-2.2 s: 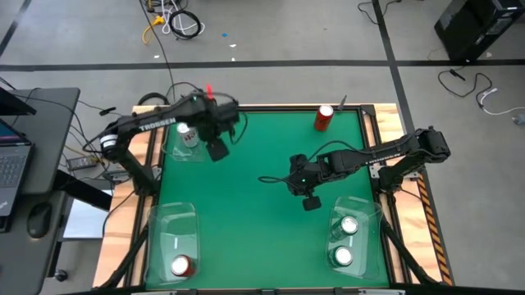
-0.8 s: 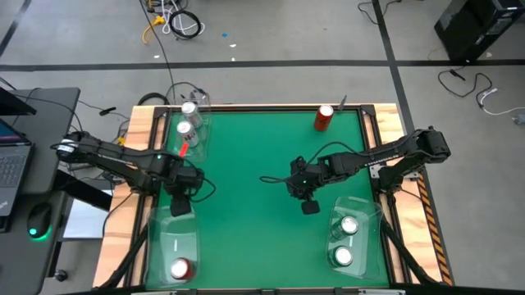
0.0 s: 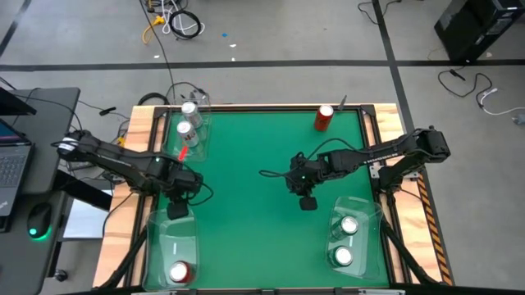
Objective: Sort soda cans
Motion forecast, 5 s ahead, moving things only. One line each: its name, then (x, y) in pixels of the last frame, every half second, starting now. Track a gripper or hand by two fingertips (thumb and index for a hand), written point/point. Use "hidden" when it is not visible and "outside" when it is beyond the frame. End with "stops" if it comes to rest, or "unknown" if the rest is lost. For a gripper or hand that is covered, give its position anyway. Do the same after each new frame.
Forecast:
clear plastic bin: (171, 249) (171, 249) (185, 234) (196, 222) (215, 212) (237, 186) (251, 159) (252, 141) (251, 133) stops
red soda can: (181, 272) (181, 272) (198, 254) (209, 243) (227, 234) (252, 206) (266, 176) (264, 157) (261, 148) (262, 144) (262, 143)
hand on the left: outside outside outside outside outside outside outside (237, 279)/(236, 258) (235, 268)/(232, 247) (239, 266)/(238, 239) (240, 274)/(236, 246)
robot's left gripper: (180, 196)/(181, 207) (186, 204)/(186, 210) (200, 199)/(200, 199) (214, 185)/(214, 185) (234, 173)/(234, 173) (253, 150)/(253, 150) (262, 123)/(262, 123) (265, 110)/(265, 110) (264, 100)/(264, 100) (264, 95)/(264, 99) (267, 94)/(267, 101)
robot's right gripper: (290, 193)/(290, 189) (290, 193)/(290, 189) (292, 193)/(291, 189) (294, 191)/(293, 188) (300, 187)/(299, 184) (302, 182)/(302, 179) (302, 176)/(302, 173) (302, 175)/(302, 172) (301, 174)/(301, 170) (300, 172)/(300, 168) (298, 169)/(299, 163)

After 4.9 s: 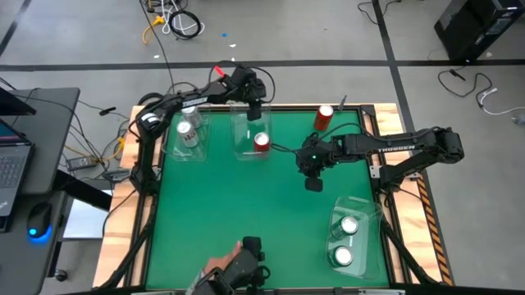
red soda can: (323, 118) (323, 118) hidden (323, 118) (321, 119) (318, 119) (303, 116) (275, 110) (262, 112) (262, 121) (261, 123)
hand on the left: (241, 269)/(240, 242) (238, 284)/(230, 256) outside outside outside outside outside outside outside outside outside
robot's left gripper: (265, 95)/(266, 101) (265, 95)/(266, 102) (270, 111)/(269, 116) (276, 120)/(275, 124) (276, 121)/(275, 125) (275, 120)/(274, 123) (273, 127)/(273, 127) (254, 126)/(254, 126) (241, 130)/(241, 130) stops
robot's right gripper: (299, 171)/(299, 166) (297, 158)/(298, 150) (311, 130)/(315, 121) (318, 118)/(328, 106) (319, 117)/(330, 106) (317, 121)/(326, 112) (306, 121)/(313, 109) (278, 114)/(283, 100) (261, 113)/(266, 100) (261, 126)/(266, 113) (261, 126)/(265, 112)

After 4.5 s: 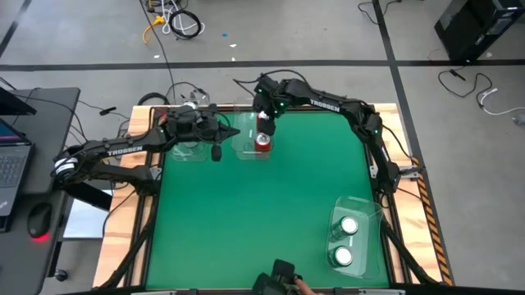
clear plastic bin: (354, 237) (354, 237) (354, 237) (354, 237) (354, 237) (353, 237) (353, 237) (348, 231) (339, 214) (332, 193) (328, 179)
green soda can: (345, 227) (345, 227) (345, 227) (345, 227) (345, 227) (344, 227) (343, 227) (341, 222) (334, 207) (326, 188) (321, 175)
green soda can: (340, 256) (340, 256) (340, 256) (340, 256) (340, 256) (339, 256) (339, 256) (337, 250) (333, 234) (327, 212) (322, 198)
robot's left gripper: (239, 131)/(239, 131) (239, 130)/(239, 130) (239, 130)/(239, 130) (213, 120)/(213, 120) (223, 122)/(223, 122) stops
robot's right gripper: (261, 126)/(266, 114) (261, 126)/(265, 112) (262, 126)/(265, 112) (275, 124)/(276, 114) (309, 145)/(309, 144) (339, 187)/(339, 187) (341, 207)/(341, 207) (331, 198)/(331, 198) (326, 181)/(326, 181) (315, 161)/(315, 161) (311, 144)/(311, 144)

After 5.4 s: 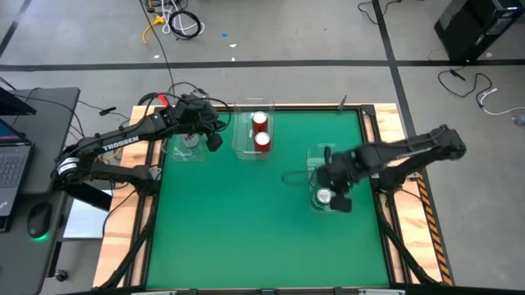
clear plastic bin: (328, 179) (329, 178) (322, 165) (313, 149) (308, 139) (304, 131) (304, 131) (300, 131) stops
green soda can: (321, 175) (321, 175) (315, 163) (307, 148) (302, 138) (298, 129) (298, 129) (294, 127) stops
green soda can: (322, 198) (322, 198) (318, 185) (313, 169) (307, 157) (302, 148) (302, 148) (291, 146) stops
robot's left gripper: (225, 124)/(225, 124) (225, 124)/(225, 124) (225, 124)/(225, 124) (224, 125)/(224, 125) (223, 126)/(223, 126) (223, 127)/(223, 127) (223, 127)/(223, 127) (223, 127)/(223, 127) (212, 124)/(212, 124) (206, 129)/(206, 129) (215, 128)/(215, 128)
robot's right gripper: (331, 190)/(331, 190) (347, 220)/(347, 220) (344, 203)/(344, 203) (328, 184)/(328, 184) (310, 169)/(310, 169) (318, 157)/(318, 157) (335, 151)/(335, 151) (324, 154)/(324, 154) (321, 157)/(321, 157) stops

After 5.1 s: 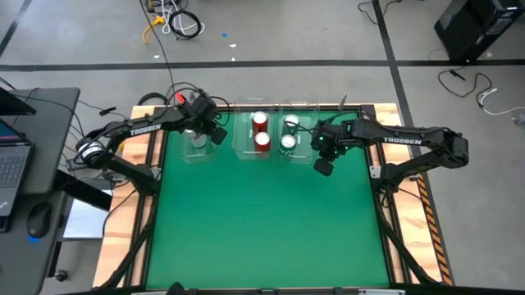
robot's left gripper: (216, 127)/(216, 127) (212, 120)/(212, 120) (217, 121)/(217, 121) (197, 101)/(197, 101) (176, 106)/(176, 106) (178, 112)/(178, 112) (174, 124)/(174, 124) (197, 127)/(197, 127) (207, 128)/(207, 128) (213, 123)/(213, 123) (212, 118)/(214, 120)

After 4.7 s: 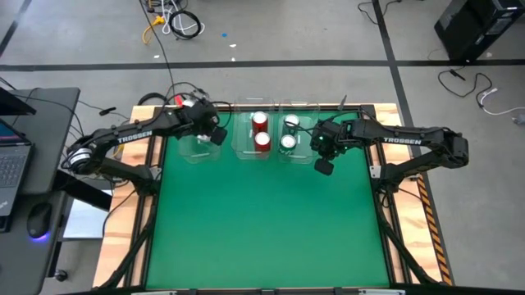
silver soda can: (203, 131) (205, 131) (207, 131) (208, 134) (208, 141) (208, 144) stops
hand on the left: outside outside (180, 275)/(162, 257) (183, 278)/(166, 260) (188, 283)/(173, 265) outside outside outside outside outside outside
robot's left gripper: (213, 123)/(214, 124) (208, 115)/(209, 115) (217, 108)/(217, 108) (208, 111)/(209, 112) (211, 122)/(211, 123) (210, 126)/(210, 126) (211, 126)/(211, 126) (211, 127)/(211, 127) (208, 129)/(208, 129) (209, 131)/(209, 131) (200, 137)/(200, 137)
robot's right gripper: (319, 154)/(319, 154) (318, 154)/(318, 154) (315, 156)/(315, 156) (314, 159)/(314, 159) (309, 159)/(309, 159) (250, 163)/(250, 163) (221, 162)/(221, 162) (211, 159)/(211, 159) (212, 154)/(212, 154) (213, 150)/(213, 150) (213, 150)/(213, 150)

